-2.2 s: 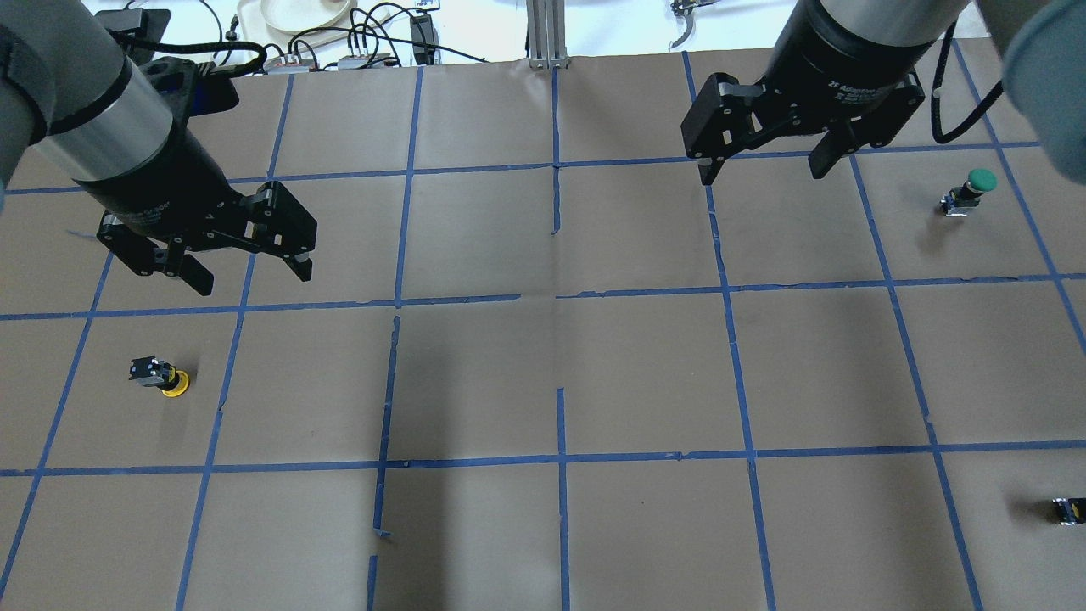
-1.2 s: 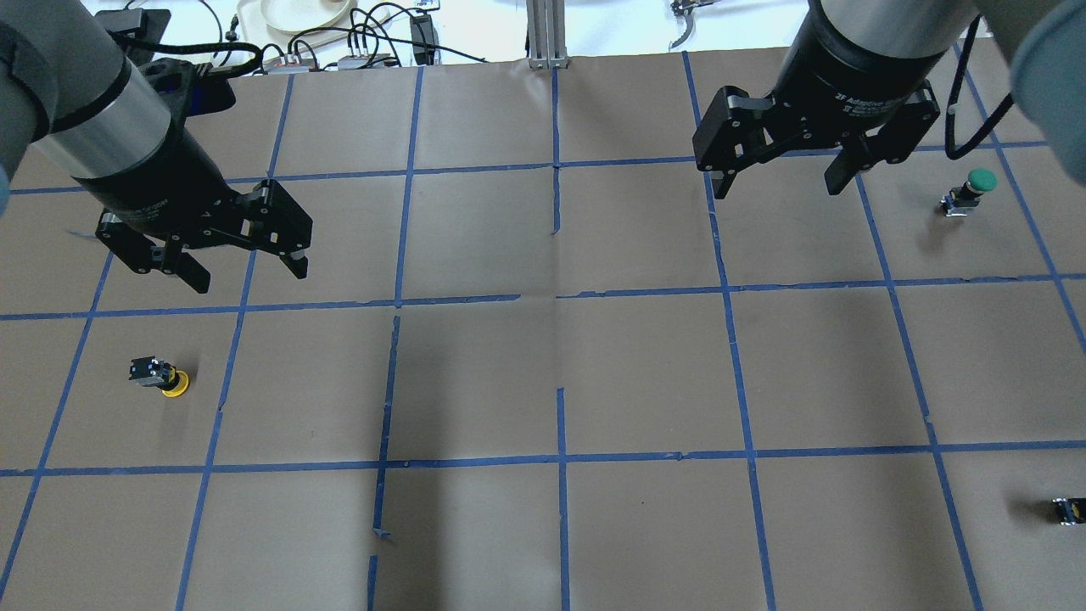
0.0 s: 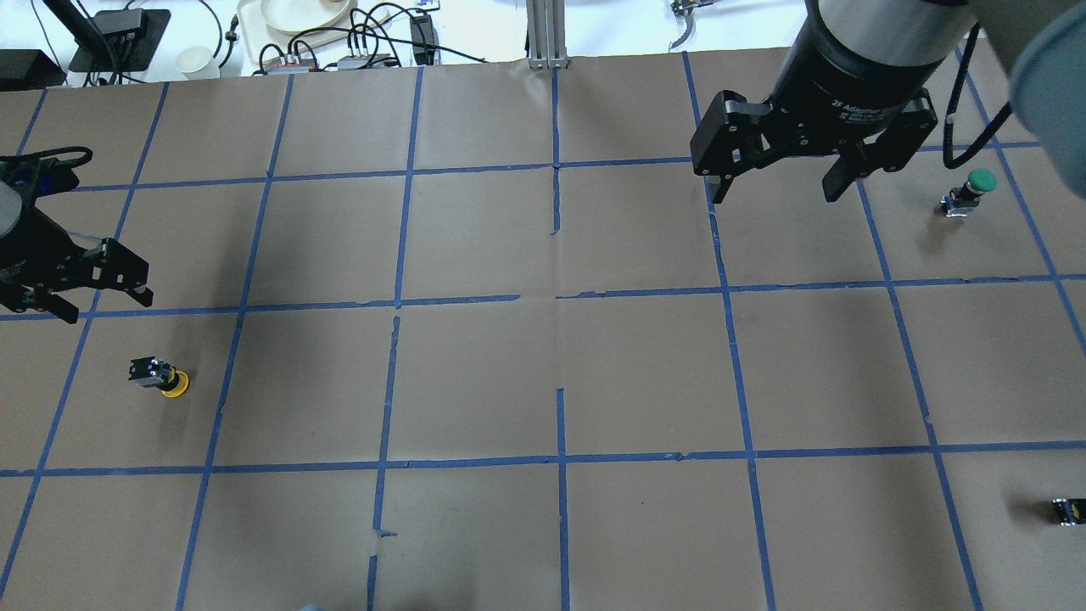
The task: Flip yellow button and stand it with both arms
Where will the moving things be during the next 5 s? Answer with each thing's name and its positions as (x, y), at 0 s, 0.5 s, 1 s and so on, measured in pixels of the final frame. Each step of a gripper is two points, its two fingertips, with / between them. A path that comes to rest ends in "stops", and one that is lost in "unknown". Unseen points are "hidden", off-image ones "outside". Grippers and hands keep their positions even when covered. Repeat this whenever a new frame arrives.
yellow push button: (160, 377) (160, 377) (160, 377) (160, 377) (157, 379) (154, 366) (192, 310) (333, 216) (436, 142) (508, 107) (547, 97)
robot's left gripper: (77, 314)/(147, 298) (80, 333)/(144, 323) (100, 359)/(159, 351) (116, 373)/(169, 365) (126, 379)/(160, 374) (121, 374)/(148, 370) (150, 312)/(175, 299) (314, 228)/(328, 198) (426, 162)/(430, 121) (502, 129)/(500, 85) (541, 125)/(536, 80)
robot's right gripper: (719, 194)/(823, 194) (720, 191)/(824, 190) (719, 185)/(823, 183) (716, 185)/(820, 184) (715, 185)/(819, 184) (715, 185)/(819, 184) (715, 185)/(819, 184) (714, 185)/(818, 184) (698, 163)/(792, 186) (719, 109)/(781, 187) (692, 45)/(719, 147)

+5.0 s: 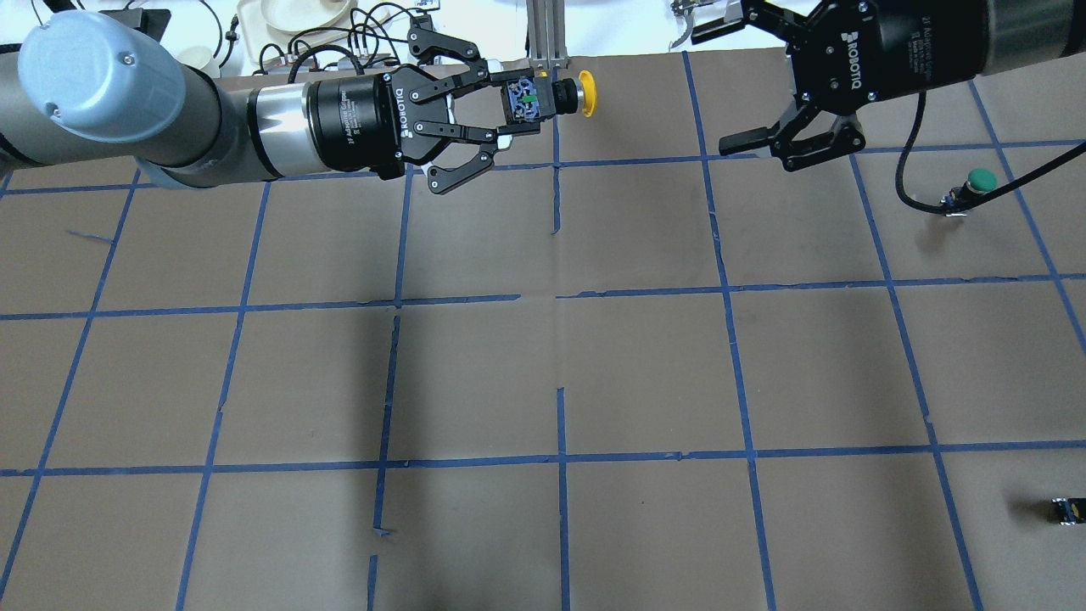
yellow push button: (550, 97) (563, 93) (576, 88) (587, 85) (584, 86) (581, 86) (582, 85) (582, 83) (584, 81) (587, 77) (661, 125)
robot's left gripper: (543, 126)/(538, 81) (558, 127)/(554, 81) (581, 116)/(577, 68) (577, 117)/(573, 69) (573, 117)/(568, 69) (573, 117)/(568, 69) (574, 114)/(569, 66) (575, 112)/(570, 64) (575, 112)/(570, 63) (566, 136)/(556, 36) (503, 146)/(512, 41)
robot's right gripper: (691, 41)/(717, 143) (679, 25)/(698, 121) (603, 67)/(633, 158) (597, 44)/(618, 129) (596, 47)/(609, 107) (603, 47)/(614, 106) (600, 53)/(612, 112) (599, 61)/(609, 109) (601, 59)/(610, 104) (601, 55)/(611, 100) (658, 52)/(667, 94)

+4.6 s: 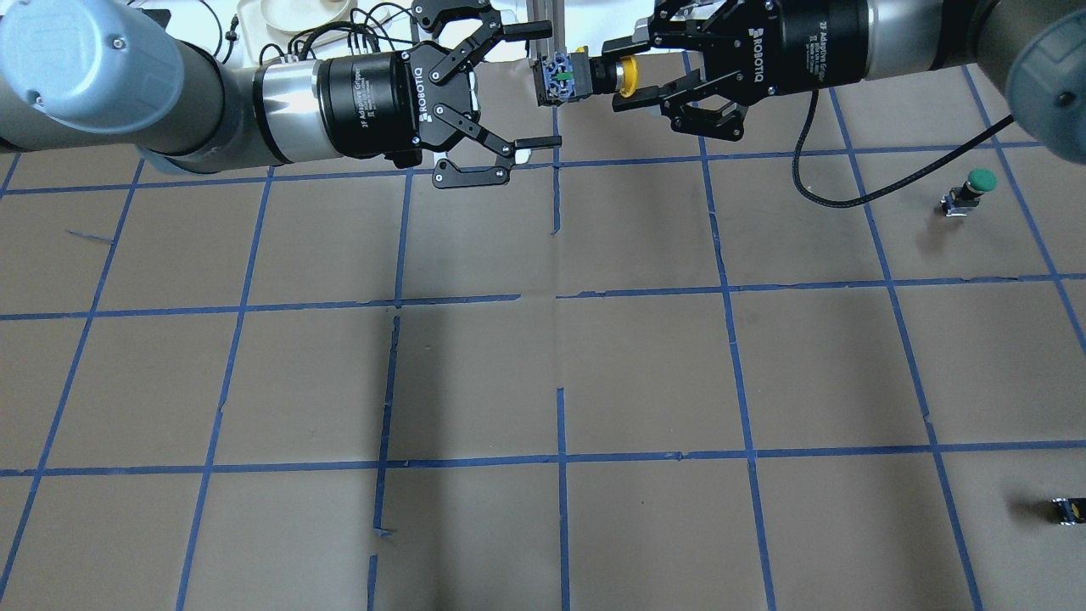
yellow push button: (587, 76) (681, 138) (776, 200) (868, 246) (951, 278) (997, 299) (1018, 314) (1028, 326) (1024, 336) stops
robot's left gripper: (563, 139)/(555, 36) (473, 158)/(490, 55) (290, 231)/(353, 183) (178, 242)/(264, 227) (154, 245)/(246, 242) (195, 243)/(286, 234) (211, 245)/(303, 234) (212, 252)/(303, 242) (214, 263)/(305, 254) (216, 279)/(307, 269) (221, 291)/(310, 282)
robot's right gripper: (604, 54)/(613, 99) (678, 63)/(690, 102) (774, 164)/(802, 184) (874, 243)/(910, 244) (959, 258)/(992, 249) (999, 294)/(1028, 280) (1032, 305)/(1060, 290) (1035, 325)/(1063, 312) (1029, 332)/(1057, 319) (1012, 348)/(1053, 329) (1023, 328)/(1068, 309)

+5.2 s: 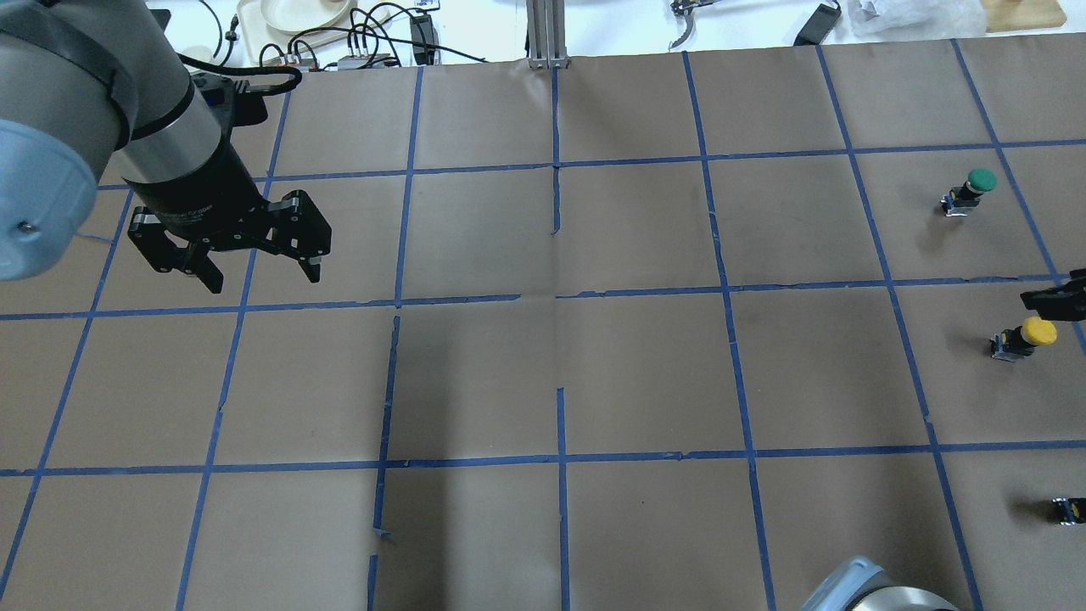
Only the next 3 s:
robot's right gripper: (1030, 302)/(1077, 282) (1044, 210)/outside (994, 117)/(1047, 92) (822, 128)/(882, 109) (714, 167)/(783, 165) (692, 171)/(789, 169) (693, 172)/(789, 171)

